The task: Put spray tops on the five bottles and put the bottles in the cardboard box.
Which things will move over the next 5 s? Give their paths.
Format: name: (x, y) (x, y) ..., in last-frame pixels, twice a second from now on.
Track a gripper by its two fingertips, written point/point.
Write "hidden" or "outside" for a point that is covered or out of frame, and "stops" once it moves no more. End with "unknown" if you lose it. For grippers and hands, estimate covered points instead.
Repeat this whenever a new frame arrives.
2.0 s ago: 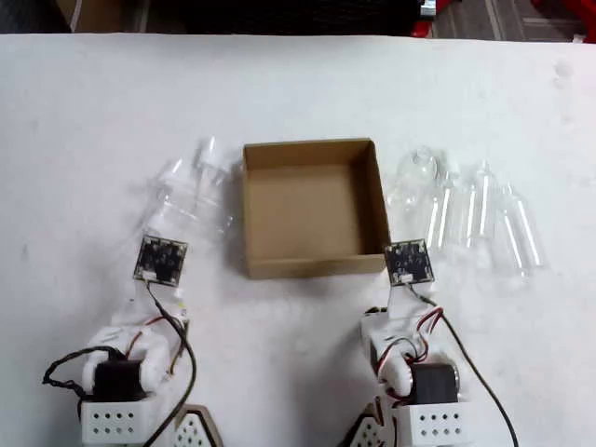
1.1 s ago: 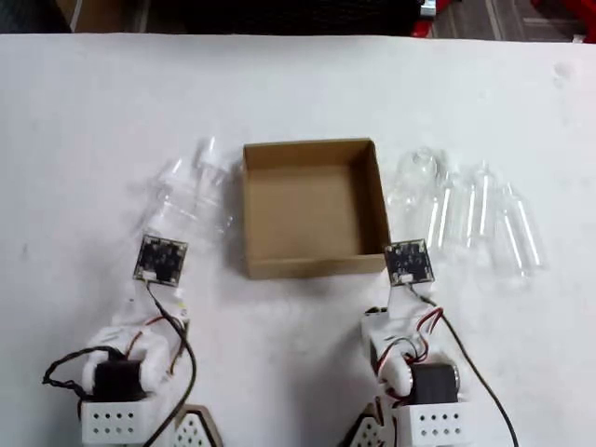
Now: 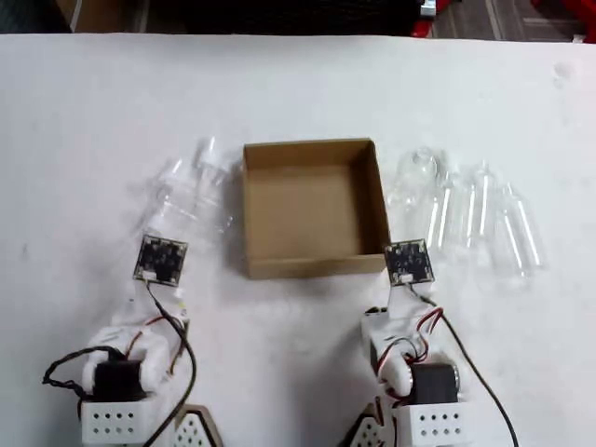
left gripper: (166, 278)/(173, 280) (166, 278)/(173, 280) (166, 278)/(173, 280) (166, 278)/(173, 280) (157, 270)/(164, 272) (133, 250)/(141, 251) (119, 236)/(126, 237) (99, 213)/(106, 214) (62, 178)/(69, 179) (9, 142)/(15, 141) (53, 123)/(61, 120)

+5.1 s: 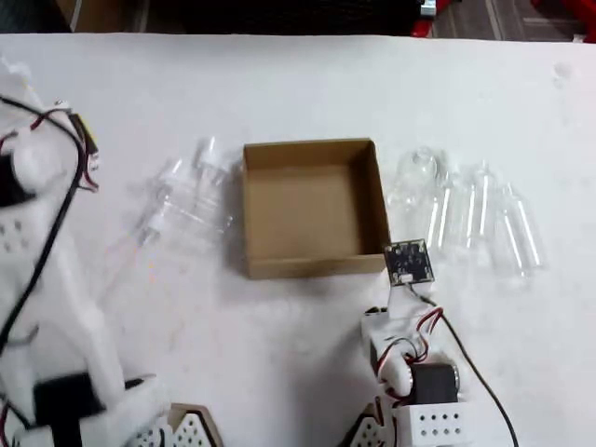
clear plastic bottle: (194, 211) (194, 211) (194, 211) (194, 211) (194, 211) (194, 211) (194, 211) (194, 213) (204, 198) (219, 186) (237, 197)
left gripper: (61, 119)/(71, 115) (106, 161)/(117, 156) (134, 185)/(149, 177) (136, 189)/(156, 164) (136, 198)/(158, 162) (134, 206)/(161, 171) (141, 204)/(167, 172) (143, 202)/(160, 180) (159, 179)/(172, 163) (183, 151)/(196, 140) (224, 124)/(245, 121)

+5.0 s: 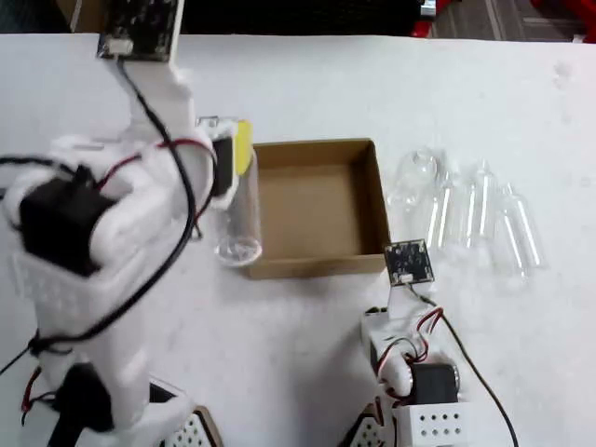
clear plastic bottle: (237, 197) (251, 179) (265, 161) (272, 152) (268, 153) (265, 154) (264, 153) (267, 157) (268, 165) stops
left gripper: (224, 124)/(245, 121) (247, 115)/(267, 114) (269, 107)/(289, 107) (279, 103)/(299, 106) (271, 108)/(291, 112) (264, 112)/(284, 117) (261, 112)/(281, 117) (263, 115)/(284, 121) (264, 119)/(295, 126) (250, 108)/(284, 116) (224, 127)/(264, 135)

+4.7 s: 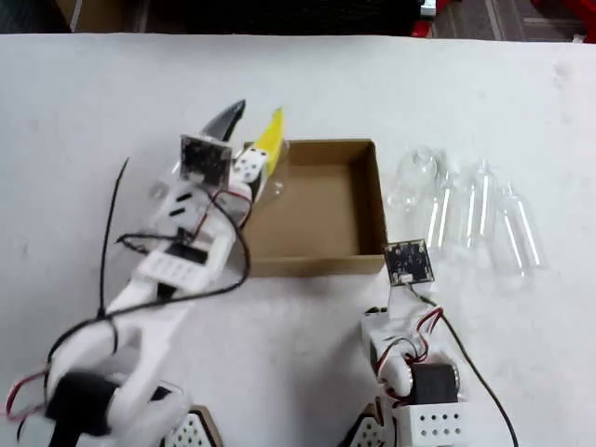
left gripper: (244, 100)/(280, 108) (210, 145)/(252, 154) (180, 197)/(226, 207) (176, 241)/(217, 247) (172, 245)/(209, 247) (170, 244)/(208, 245) (131, 248)/(167, 240) (118, 250)/(153, 238) (119, 250)/(155, 237) (124, 248)/(160, 237) (128, 247)/(165, 237)
right gripper: (393, 289)/(400, 288) (393, 289)/(400, 288) (393, 289)/(400, 288) (393, 289)/(400, 288) (393, 289)/(400, 288) (393, 289)/(400, 288) (393, 289)/(400, 288) (393, 289)/(400, 288) (394, 285)/(402, 284) (414, 282)/(422, 282) (434, 282)/(442, 283)

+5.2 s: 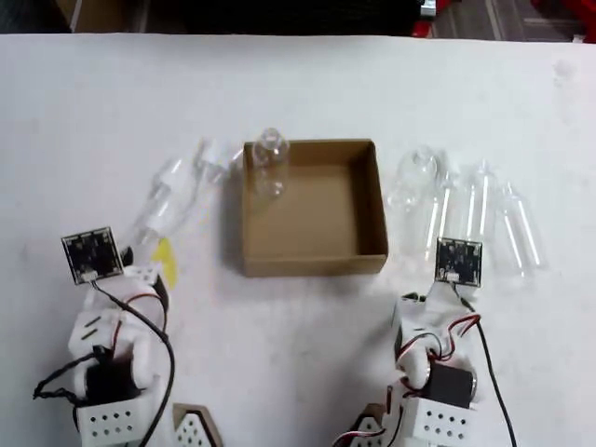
clear plastic bottle: (413, 180) (413, 180) (413, 180) (413, 180) (413, 180) (413, 180) (413, 180) (413, 179) (415, 176) (404, 172) (376, 166)
right gripper: (435, 282)/(442, 283) (476, 275)/(483, 278) (475, 247)/(483, 249) (463, 213)/(472, 213) (429, 165)/(439, 164) (411, 149)/(435, 148) (412, 149)/(440, 149) (418, 151)/(441, 152) (420, 150)/(441, 151) (410, 148)/(430, 148) (381, 144)/(400, 142)

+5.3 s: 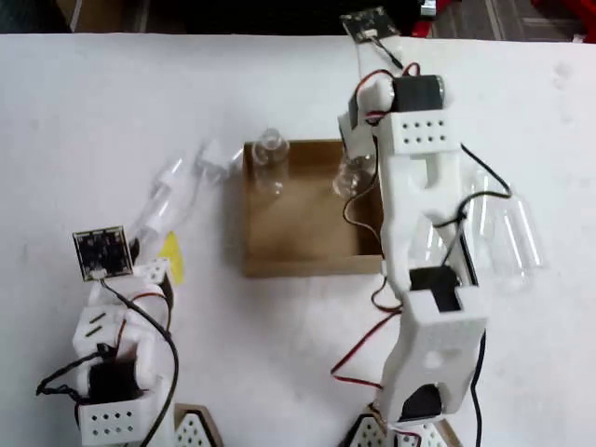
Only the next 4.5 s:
clear plastic bottle: (477, 209) (477, 209) (477, 209) (477, 209) (477, 209) (477, 209) (477, 209) (470, 208) stops
right gripper: (363, 142)/(383, 138) (356, 140)/(376, 135) (378, 141)/(399, 136) (442, 145)/(465, 141) (507, 149)/(530, 146) (532, 170)/(555, 166) (506, 188)/(530, 183) (495, 192)/(518, 186) (491, 194)/(509, 189) (518, 174)/(534, 169)

